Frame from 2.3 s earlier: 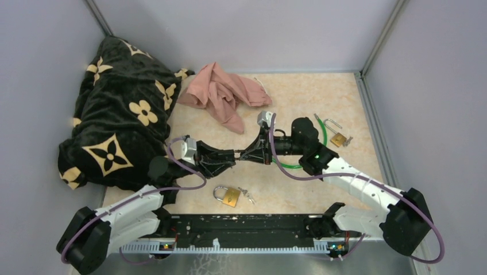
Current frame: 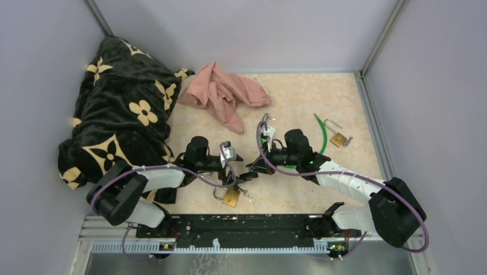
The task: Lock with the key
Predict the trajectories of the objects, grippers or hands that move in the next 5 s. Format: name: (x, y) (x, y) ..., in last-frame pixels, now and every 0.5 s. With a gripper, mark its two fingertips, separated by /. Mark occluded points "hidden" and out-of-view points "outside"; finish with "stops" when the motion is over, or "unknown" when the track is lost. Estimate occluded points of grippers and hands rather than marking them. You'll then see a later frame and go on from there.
black padlock with keys: (247, 175) (237, 167) (226, 160) (227, 163) (232, 162) (231, 164) (227, 168) (232, 161) (230, 160) (228, 159) (227, 165)
robot's left gripper: (243, 159)/(245, 179) (230, 148)/(234, 168) (229, 159)/(230, 166) (233, 161)/(234, 168) (231, 162)/(232, 169) (230, 166)/(230, 173) (228, 166)/(228, 174) (231, 157)/(232, 165) (232, 154)/(233, 161) (231, 155)/(231, 162) (231, 160)/(231, 174)
robot's right gripper: (249, 168)/(249, 167) (240, 152)/(240, 151) (230, 150)/(231, 150) (232, 153)/(233, 152) (242, 155)/(253, 136) (230, 164)/(230, 163) (242, 171)/(242, 170) (243, 184)/(246, 158) (225, 178)/(226, 156) (223, 168)/(223, 162) (230, 172)/(230, 166)

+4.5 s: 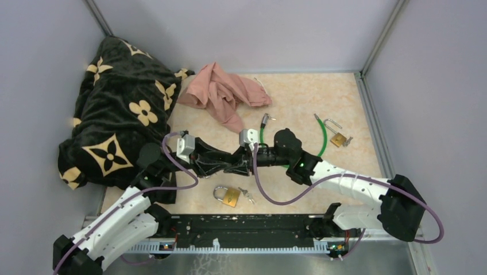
black padlock with keys: (228, 159) (227, 165) (229, 170) (235, 174) (237, 174) (237, 173) (237, 172) (237, 168) (236, 165) stops
robot's left gripper: (231, 155)/(231, 162) (231, 161)/(231, 173) (231, 163)/(231, 171) (231, 173)/(232, 178) (230, 169)/(232, 174) (230, 168)/(231, 172) (231, 170)/(232, 176) (232, 170)/(233, 174) (231, 162)/(232, 168) stops
robot's right gripper: (223, 168)/(223, 163) (230, 173)/(230, 167) (230, 173)/(230, 167) (242, 189)/(245, 169) (246, 187)/(251, 172) (242, 175)/(242, 175) (244, 172)/(244, 171) (241, 170)/(241, 169) (247, 175)/(251, 155) (246, 170)/(248, 157) (245, 165)/(245, 162)

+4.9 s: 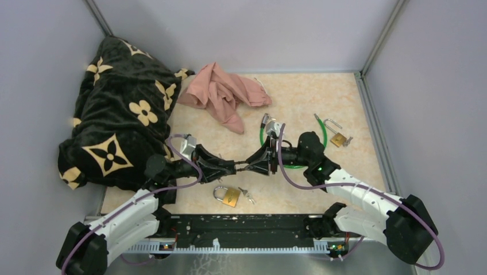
black padlock with keys: (233, 166) (232, 161) (232, 155) (234, 150) (237, 146) (241, 141) (245, 141) (247, 136) (244, 129) (243, 126) (245, 124)
robot's left gripper: (231, 164)/(231, 170) (231, 160)/(231, 165) (232, 150)/(233, 156) (235, 142)/(236, 148) (239, 138)/(241, 143) (245, 136)/(247, 139) (251, 135)/(253, 137) (254, 134)/(257, 137) (254, 123)/(256, 127) (255, 127)/(257, 135) (256, 128)/(258, 136)
robot's right gripper: (245, 166)/(246, 160) (242, 161)/(242, 160) (240, 152)/(241, 152) (241, 148)/(241, 147) (244, 145)/(244, 145) (249, 139)/(250, 139) (254, 137)/(255, 137) (254, 136)/(255, 135) (249, 119)/(250, 118) (249, 123)/(250, 121) (251, 122)/(253, 121)

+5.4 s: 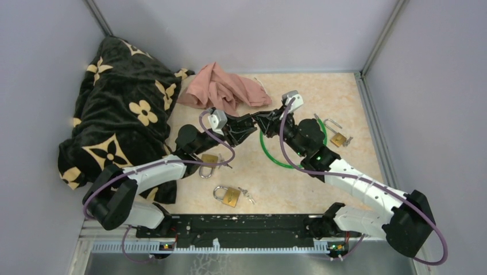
black padlock with keys: (247, 122) (246, 133) (245, 143) (243, 148) (241, 151) (240, 155) (240, 159) (240, 162) (240, 163) (238, 158) (235, 151)
robot's left gripper: (255, 122)/(258, 129) (263, 147)/(263, 153) (261, 148)/(260, 155) (252, 159)/(251, 165) (249, 162)/(248, 168) (249, 158)/(248, 166) (249, 160)/(248, 166) (248, 164)/(247, 170) (249, 166)/(248, 171) (249, 165)/(248, 170) (242, 155)/(242, 165)
robot's right gripper: (250, 117)/(253, 115) (232, 141)/(233, 137) (244, 145)/(245, 143) (250, 148)/(251, 147) (247, 151)/(248, 150) (246, 151)/(246, 150) (245, 157)/(246, 154) (245, 160)/(248, 148) (243, 162)/(246, 154) (242, 161)/(242, 160) (242, 148)/(242, 147)

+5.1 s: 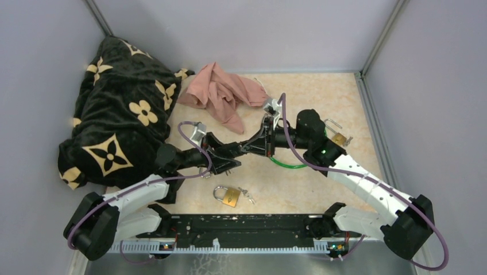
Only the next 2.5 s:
black padlock with keys: (234, 150) (233, 150) (232, 150) (233, 151) (235, 156) (237, 160)
robot's right gripper: (241, 147)/(241, 146) (240, 147)/(240, 147) (240, 147)/(240, 146) (241, 155)/(242, 147) (249, 161)/(249, 151) (250, 159)/(250, 157)

